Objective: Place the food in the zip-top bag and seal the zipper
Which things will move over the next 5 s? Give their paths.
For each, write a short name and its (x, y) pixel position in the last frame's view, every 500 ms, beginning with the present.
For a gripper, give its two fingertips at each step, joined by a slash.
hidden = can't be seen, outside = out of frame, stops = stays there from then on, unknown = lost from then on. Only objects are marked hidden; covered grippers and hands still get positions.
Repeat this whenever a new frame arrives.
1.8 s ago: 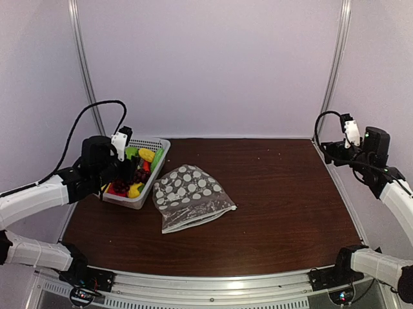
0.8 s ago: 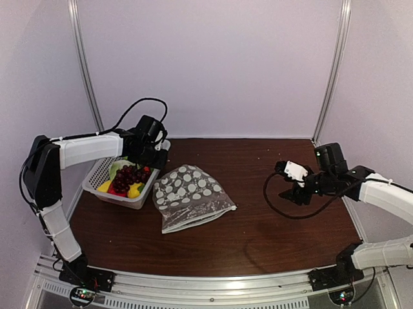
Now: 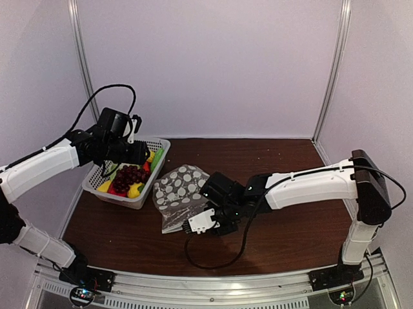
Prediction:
clear polka-dot zip-top bag: (190, 198) (190, 198) (192, 193) (200, 184) (238, 156) (254, 157) (247, 171) (242, 168) (234, 165) (223, 165) (223, 165)
bunch of purple grapes: (130, 178) (130, 178) (130, 178) (130, 178) (130, 178) (130, 178) (130, 178) (136, 157) (159, 140) (192, 144) (208, 149)
robot's left gripper: (136, 153)/(149, 154) (133, 156)/(146, 158) (132, 160)/(145, 161) (147, 162)/(157, 167) (148, 160)/(161, 163) (128, 157)/(147, 162) (124, 174)/(137, 180) (131, 154)/(133, 155) (172, 126)/(173, 126) (194, 120)/(195, 120) (208, 120)/(209, 120)
robot's right gripper: (211, 229)/(207, 219) (207, 225)/(204, 214) (202, 207)/(202, 207) (214, 175)/(214, 175) (267, 127)/(267, 127) (265, 160)/(265, 160) (254, 170)/(254, 170) (252, 168)/(252, 168) (242, 157)/(242, 157) (227, 158)/(227, 158) (229, 156)/(229, 156)

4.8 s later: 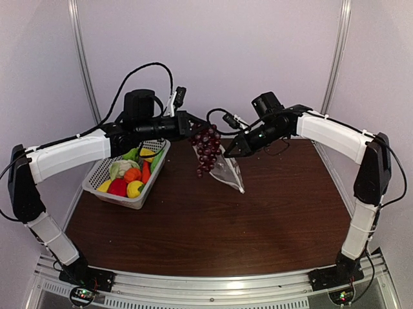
clear polka-dot zip-top bag: (221, 165) (227, 164) (233, 162) (239, 161) (238, 164) (238, 167) stops
bunch of purple grapes: (206, 147) (213, 151) (219, 155) (225, 161) (235, 175) (244, 187) stops
robot's left gripper: (207, 125)/(208, 125) (213, 114)/(214, 113) (218, 123)/(218, 123) (226, 148)/(226, 148) (232, 148)/(237, 146) (205, 115)/(221, 114) (124, 160)/(145, 161) (112, 179)/(130, 181) (116, 182)/(124, 183) (108, 167)/(123, 169) (110, 189)/(127, 192)
robot's right gripper: (226, 156)/(226, 156) (231, 157)/(231, 157) (231, 154)/(231, 154) (240, 146)/(240, 146) (237, 147)/(237, 147) (252, 140)/(252, 140) (255, 154)/(255, 154) (257, 149)/(257, 149) (257, 152)/(257, 152) stops

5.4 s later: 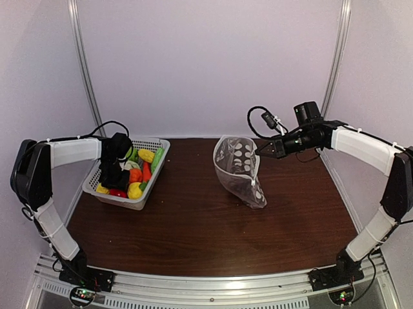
clear polka-dot zip-top bag: (239, 169) (239, 171) (237, 172) (232, 175) stops
red bell pepper: (117, 190) (133, 156) (217, 159) (233, 171) (232, 186) (236, 188) (238, 189) stops
robot's left gripper: (112, 188)/(124, 190) (115, 144)/(128, 144) (213, 159)/(223, 161) (224, 171)/(235, 170) (224, 162)/(240, 161) (166, 145)/(185, 149) (123, 183)/(143, 183) (127, 191)/(144, 191) (126, 167)/(135, 167) (116, 175)/(134, 175) (118, 182)/(136, 181)
robot's right gripper: (256, 153)/(256, 153) (255, 155)/(255, 155) (247, 152)/(247, 152) (244, 153)/(244, 153) (246, 151)/(246, 151) (247, 155)/(247, 155) (249, 157)/(249, 157) stops

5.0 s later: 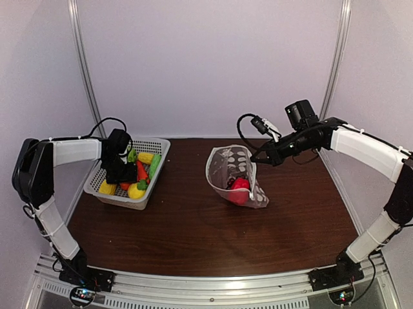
small orange pumpkin: (128, 182) (128, 171) (169, 147) (229, 165) (232, 169) (230, 177) (229, 180) stops
white cauliflower with green leaves: hidden (125, 169) (125, 171) (125, 171) (125, 171) (125, 171) hidden hidden hidden (125, 168) (142, 138)
robot's left gripper: (119, 182)/(136, 181) (119, 173)/(130, 172) (159, 150)/(169, 150) (218, 169)/(229, 169) (218, 171)/(235, 172) (210, 133)/(235, 137) (116, 172)/(140, 172) (118, 176)/(140, 177) (119, 159)/(136, 164) (121, 166)/(128, 172) (130, 136)/(136, 139)

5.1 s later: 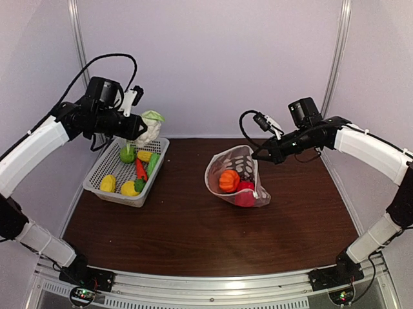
clear polka-dot zip-top bag: (236, 178) (236, 176) (245, 180) (255, 184) (249, 178) (249, 173) (253, 172) stops
bunch of purple grapes: (245, 189) (246, 188) (257, 192) (269, 198) hidden hidden (263, 189) stops
red bell pepper: (245, 194) (245, 193) (252, 197) (258, 204) (252, 200) (253, 195) (258, 194) stops
small orange pumpkin: (229, 181) (229, 181) (237, 184) (246, 189) (237, 189) (238, 185) (243, 182) stops
white cauliflower with green leaves: (146, 129) (224, 166) (245, 173) (257, 176) (252, 170) (253, 165) (257, 164) stops
wrinkled oblong yellow vegetable: (108, 184) (108, 184) (108, 184) (108, 184) (108, 184) (108, 184) (108, 184) (108, 184) (108, 184) (153, 172) (219, 161)
robot's left gripper: (141, 128)/(147, 130) (221, 164)/(225, 165) (239, 169)/(243, 169) (251, 175)/(261, 171) (246, 157)/(262, 150) (169, 127)/(190, 125) (120, 173)/(142, 178) (102, 177)/(120, 181) (101, 186)/(113, 189) (123, 148)/(134, 149) (232, 182)/(240, 183)
robot's right gripper: (253, 157)/(253, 157) (252, 151)/(252, 151) (248, 158)/(248, 158) (248, 161)/(248, 161) (261, 141)/(261, 141) (267, 139)/(267, 139) (265, 145)/(265, 145) (264, 147)/(264, 147) stops

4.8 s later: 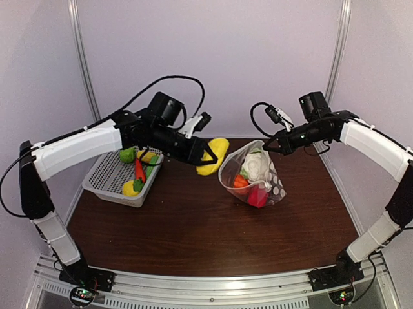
clear polka-dot zip-top bag: (252, 174) (257, 175) (263, 176) (262, 180) (264, 185) (264, 187) (249, 183) (249, 181) (251, 185) stops
bunch of purple grapes: (263, 190) (269, 189) (275, 187) (274, 193) (276, 201) (278, 207) hidden hidden (266, 204) stops
red bell pepper: (257, 195) (261, 194) (265, 192) (264, 196) (266, 203) (263, 206) (253, 206) (257, 203) stops
small orange pumpkin: (241, 184) hidden hidden hidden (254, 192) (252, 194) (234, 196) (237, 202) (238, 199) (240, 198) (241, 197)
white cauliflower with green leaves: (256, 165) (260, 166) (263, 167) (264, 171) (269, 176) (268, 178) (248, 175) (245, 178) (248, 175) stops
wrinkled oblong yellow vegetable: (212, 156) (232, 171) (253, 185) (253, 182) (257, 179) (259, 179) (249, 183) (256, 187) (244, 189) stops
robot's left gripper: (206, 159)/(215, 160) (243, 192)/(252, 190) (250, 191)/(255, 182) (245, 182)/(249, 172) (253, 179)/(259, 171) (262, 178)/(271, 176) (252, 158)/(272, 162) (210, 187)/(228, 188) (225, 199)/(238, 196) (217, 199)/(231, 193) (220, 195)/(230, 190)
robot's right gripper: (264, 148)/(264, 148) (259, 154)/(259, 154) (256, 167)/(256, 167) (257, 156)/(257, 156) (258, 158)/(258, 158) (261, 158)/(261, 158) (265, 148)/(265, 148) (261, 149)/(261, 149) stops

